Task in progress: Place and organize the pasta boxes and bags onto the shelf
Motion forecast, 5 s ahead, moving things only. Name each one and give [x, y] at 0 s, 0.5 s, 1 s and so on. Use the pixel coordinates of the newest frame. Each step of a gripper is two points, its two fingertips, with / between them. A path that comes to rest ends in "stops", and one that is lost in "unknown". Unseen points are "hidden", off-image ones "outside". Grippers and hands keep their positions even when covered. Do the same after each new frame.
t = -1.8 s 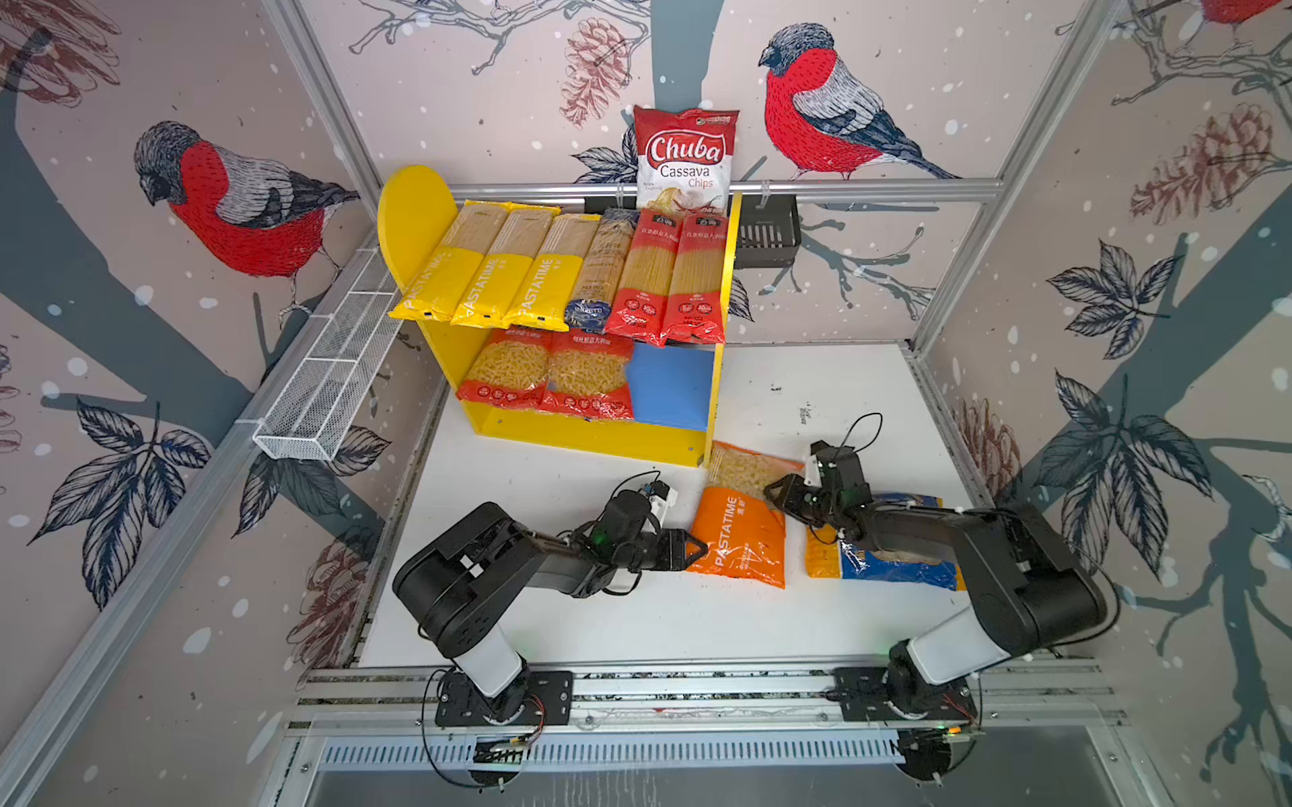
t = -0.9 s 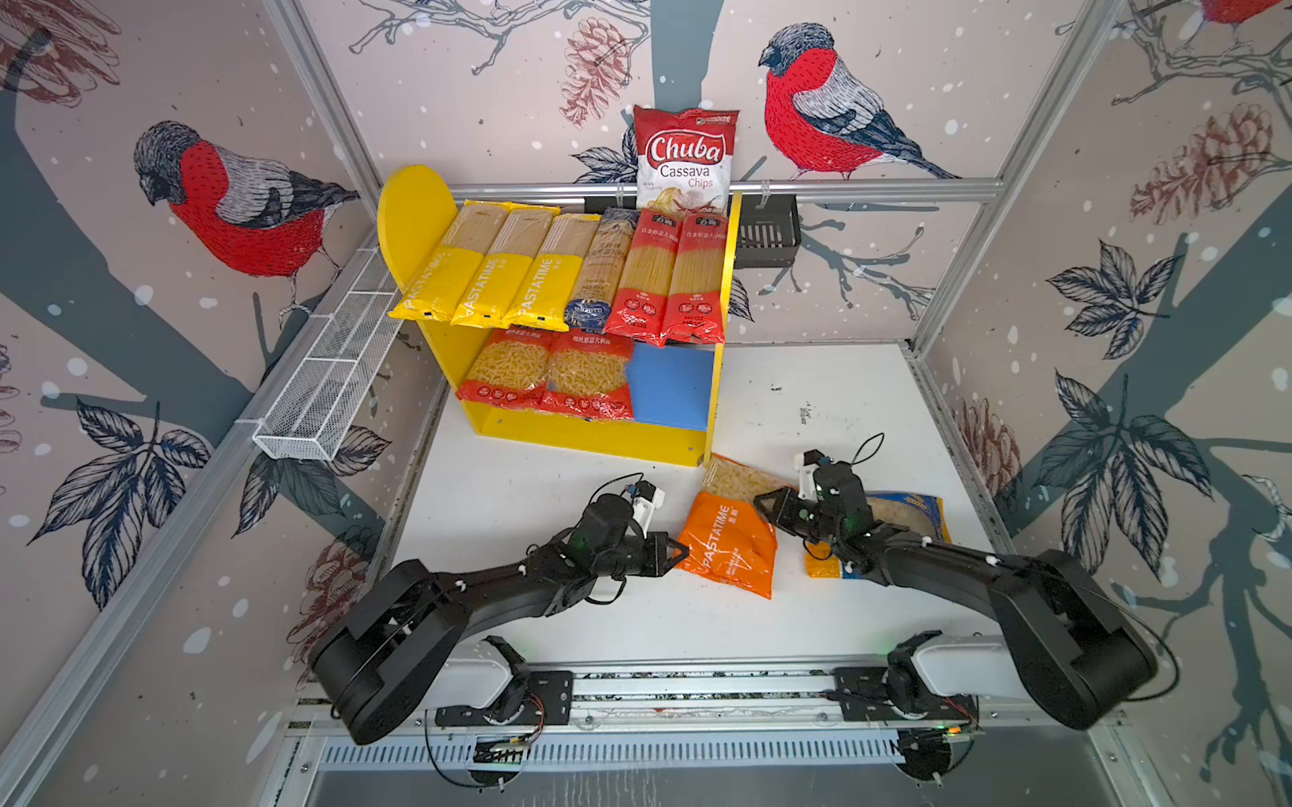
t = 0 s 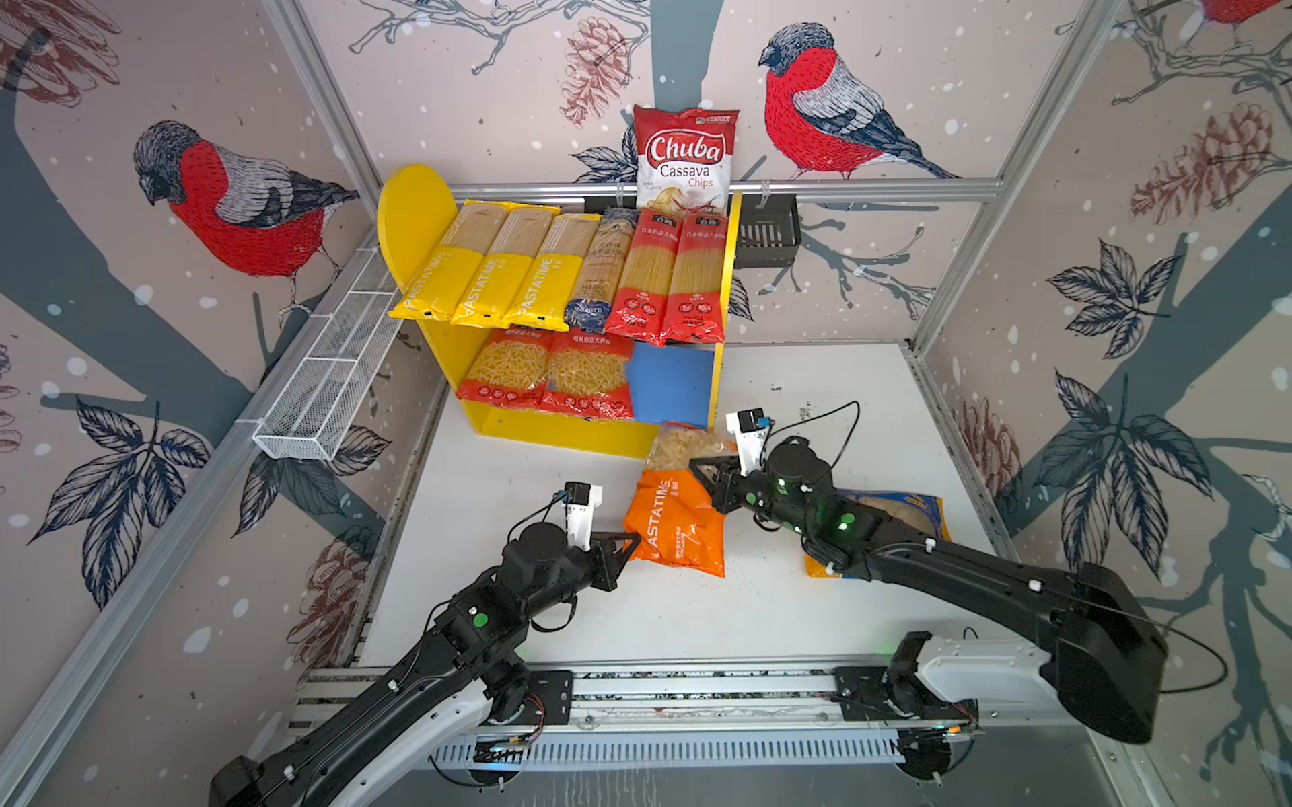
orange pasta bag: [682, 502] [658, 448] [637, 407] [636, 393] [644, 391] [648, 388] [664, 377] [669, 377] stops
robot's left gripper: [637, 537]/[639, 537] [612, 492]/[614, 492] [583, 426]/[585, 426] [591, 397]/[594, 397] [602, 404]/[605, 404] [605, 399]/[607, 398] [633, 393]/[635, 393] [660, 379]/[662, 379] [650, 405]/[652, 405] [671, 379]/[673, 379] [643, 404]/[651, 403]
robot's right gripper: [690, 463]/[695, 462] [669, 409]/[674, 408] [659, 365]/[663, 363] [658, 346]/[669, 344] [661, 374]/[689, 369] [676, 397]/[708, 396] [685, 438]/[711, 444] [694, 446]/[714, 453] [707, 455]/[724, 462] [694, 456]/[700, 458] [673, 425]/[679, 428]

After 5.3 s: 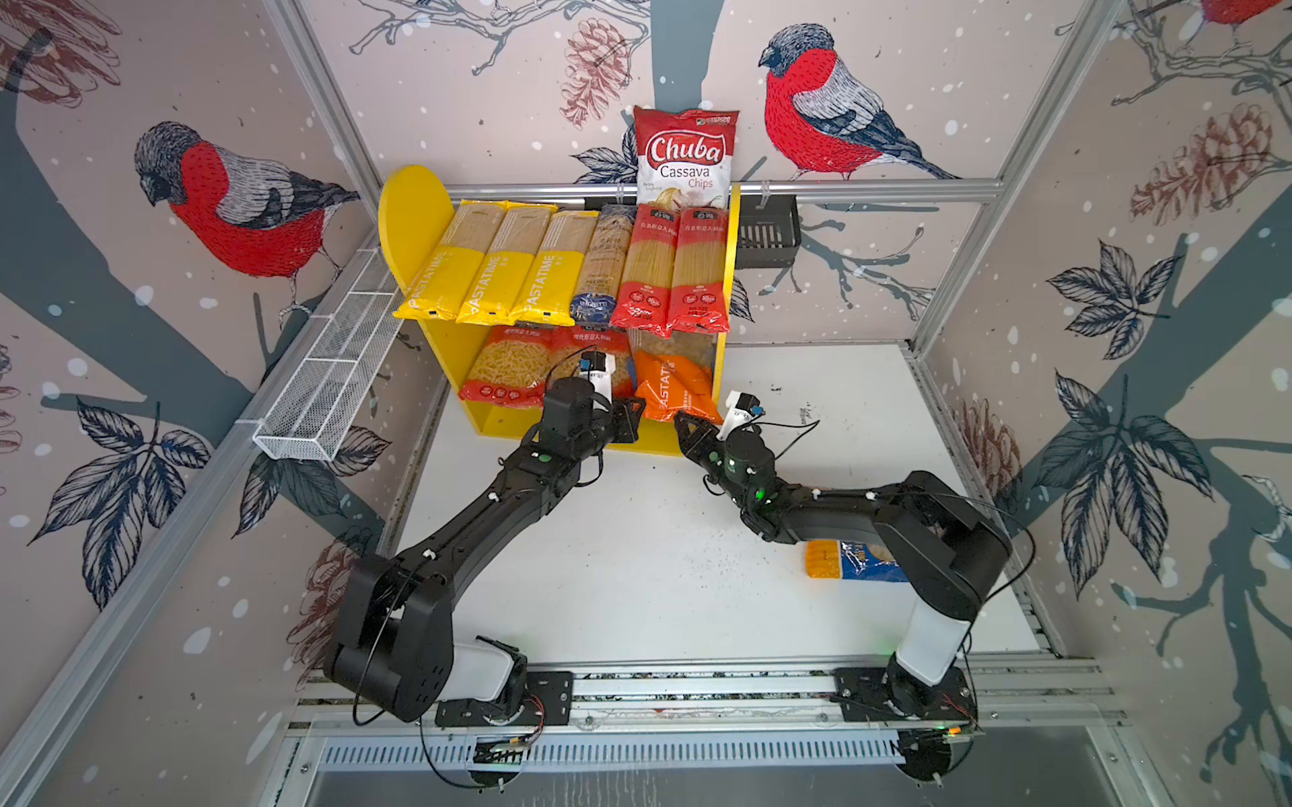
blue and yellow pasta bag: [882, 539] [882, 539] [882, 539] [882, 539] [880, 537] [862, 530] [828, 525] [791, 522] [754, 520] [702, 529] [680, 533]
robot's left gripper: [637, 402]/[645, 402] [617, 412]/[633, 411] [657, 400]/[678, 400] [659, 399]/[681, 399] [664, 446]/[687, 449] [666, 483]/[690, 486] [658, 500]/[681, 502] [657, 515]/[680, 518] [676, 529]/[699, 533] [638, 505]/[663, 505] [618, 535]/[649, 530]
robot's right gripper: [678, 414]/[683, 418] [681, 433]/[690, 440] [731, 452]/[746, 459] [792, 475]/[811, 485] [802, 503]/[830, 519] [778, 500]/[807, 514] [710, 505]/[736, 516] [765, 468]/[789, 484] [794, 500]/[819, 516] [703, 549]/[728, 556] [734, 500]/[761, 509]

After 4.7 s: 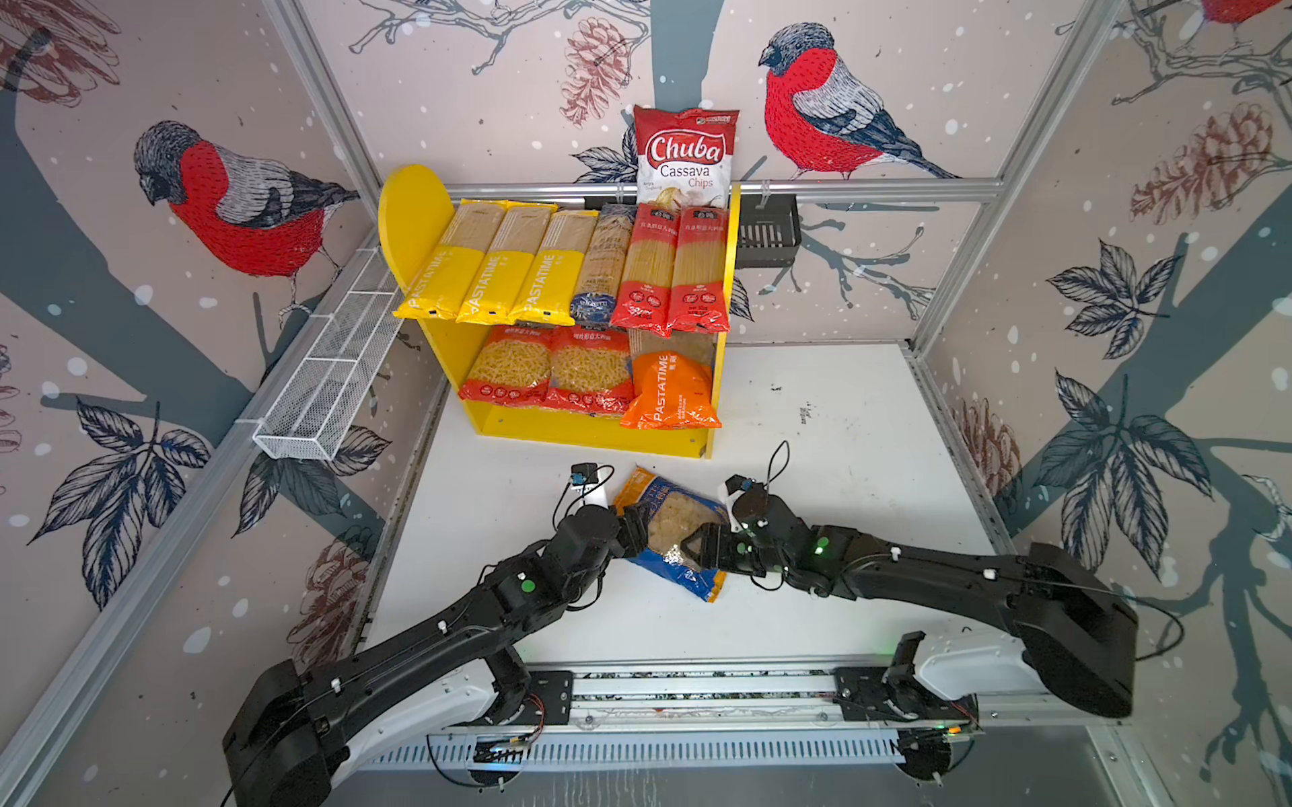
blue and yellow pasta bag: [676, 533] [682, 533] [664, 539] [648, 541] [636, 542] [633, 537] [634, 528] [638, 512] stops
robot's left gripper: [616, 508]/[647, 505] [624, 555]/[657, 548] [613, 556]/[645, 542] [582, 546]/[617, 528] [591, 566]/[620, 549] [600, 555]/[614, 547] [601, 534]/[608, 531] [589, 491]/[591, 491] [585, 513]/[600, 506] [600, 567]/[622, 550] [613, 541]/[616, 539]
robot's right gripper: [683, 545]/[709, 550] [742, 487]/[770, 497] [689, 531]/[715, 535] [678, 531]/[703, 537] [661, 535]/[685, 540] [656, 540]/[663, 543] [657, 530]/[661, 532] [648, 488]/[649, 488] [662, 496]/[663, 496] [660, 510]/[660, 510] [657, 514]/[658, 515]

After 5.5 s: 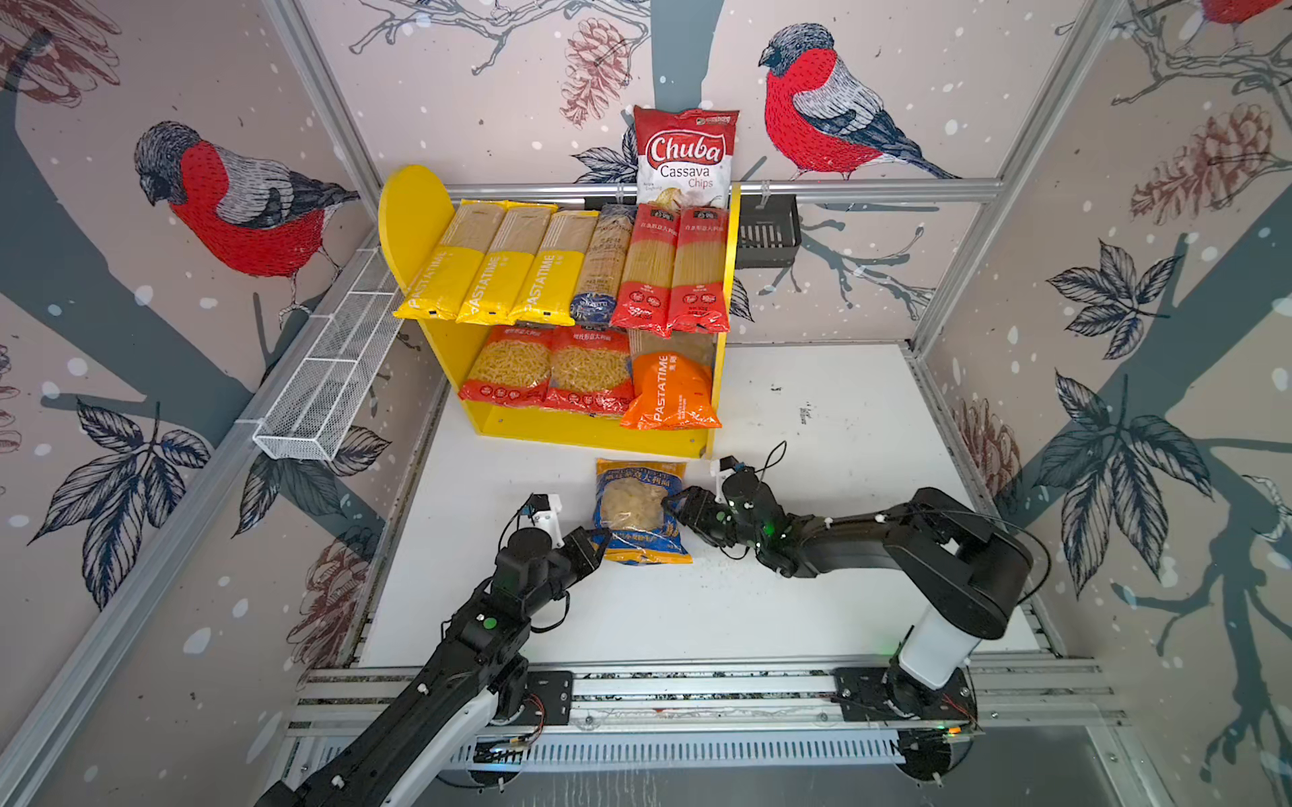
blue and yellow pasta bag: [638, 510] [636, 512] [631, 511] [626, 508] [624, 515] [622, 521] [621, 527] [626, 519] [623, 495] [609, 466] [604, 466]
robot's left gripper: [609, 532]/[609, 532] [605, 537]/[606, 536] [607, 524]/[607, 523] [602, 522]/[603, 521] [595, 526]/[597, 526] [598, 552]/[599, 551] [599, 556]/[599, 555] [597, 549]/[598, 549] [584, 519]/[586, 518] [572, 485]/[573, 484] [571, 476]/[572, 476]
robot's right gripper: [663, 502]/[682, 516] [651, 507]/[667, 520] [656, 495]/[658, 498] [659, 469]/[659, 470] [655, 479]/[667, 490] [637, 506]/[659, 520] [624, 511]/[636, 521] [637, 512]/[640, 516] [640, 472]/[642, 476] [634, 437]/[639, 446] [650, 453]/[659, 467]

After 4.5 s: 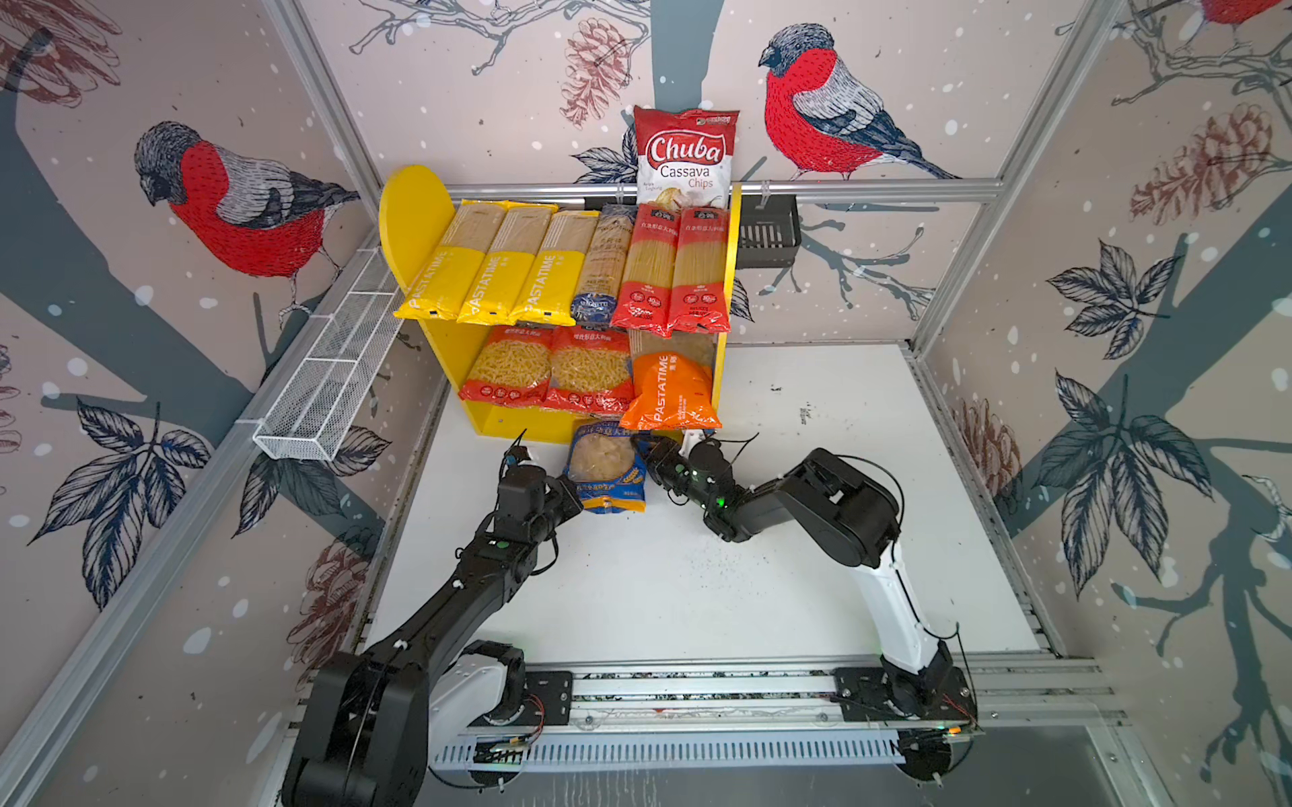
blue and yellow pasta bag: [608, 464] [604, 465] [604, 455] [604, 447] [604, 439] [598, 437] [590, 434] stops
robot's left gripper: [571, 485]/[572, 484] [571, 475]/[572, 474] [575, 457]/[576, 456] [573, 454]/[574, 454] [572, 458]/[576, 455] [556, 468]/[573, 456] [558, 503]/[576, 487] [573, 484]/[584, 474] [575, 452]/[584, 444] [545, 471]/[562, 455] [550, 468]/[565, 451]
robot's right gripper: [634, 436]/[639, 445] [649, 455]/[658, 469] [615, 484]/[628, 500] [605, 484]/[609, 490] [622, 457]/[624, 459] [626, 468]/[628, 469] [608, 449]/[610, 450] [616, 454]/[619, 455] [628, 459]/[629, 460] [624, 460]/[635, 469] [608, 456]/[612, 460]

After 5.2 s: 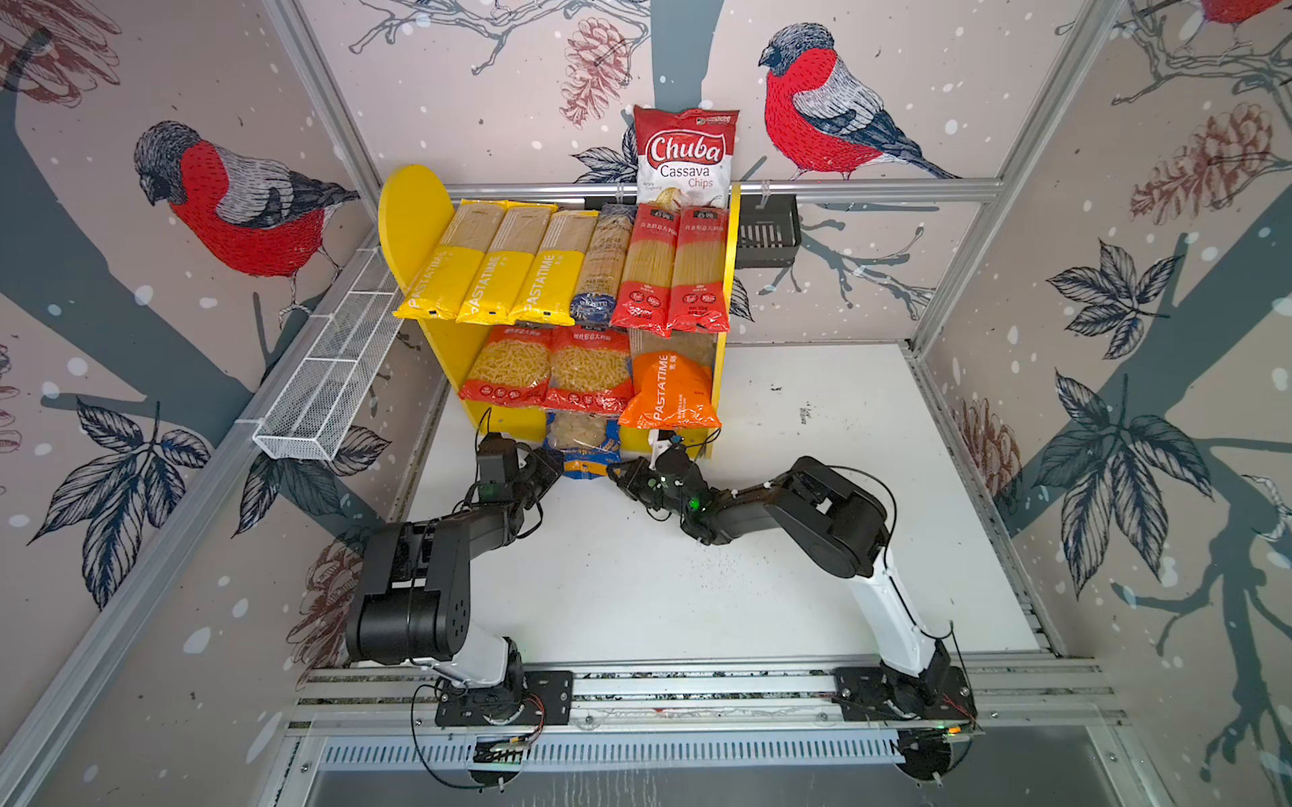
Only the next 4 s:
robot's left gripper: [549, 469]/[562, 454] [550, 467]/[552, 464] [557, 439]/[557, 438] [543, 442]/[552, 429] [530, 453]/[542, 438] [537, 459]/[559, 448] [516, 465]/[553, 459] [480, 476]/[531, 462] [475, 462]/[525, 447]
robot's right gripper: [607, 468]/[607, 468] [611, 485]/[611, 485] [612, 452]/[612, 453] [610, 441]/[610, 441] [618, 451]/[626, 462] [658, 491]/[671, 496] [827, 426]/[860, 438] [908, 462]/[945, 484] [893, 451]/[935, 471]

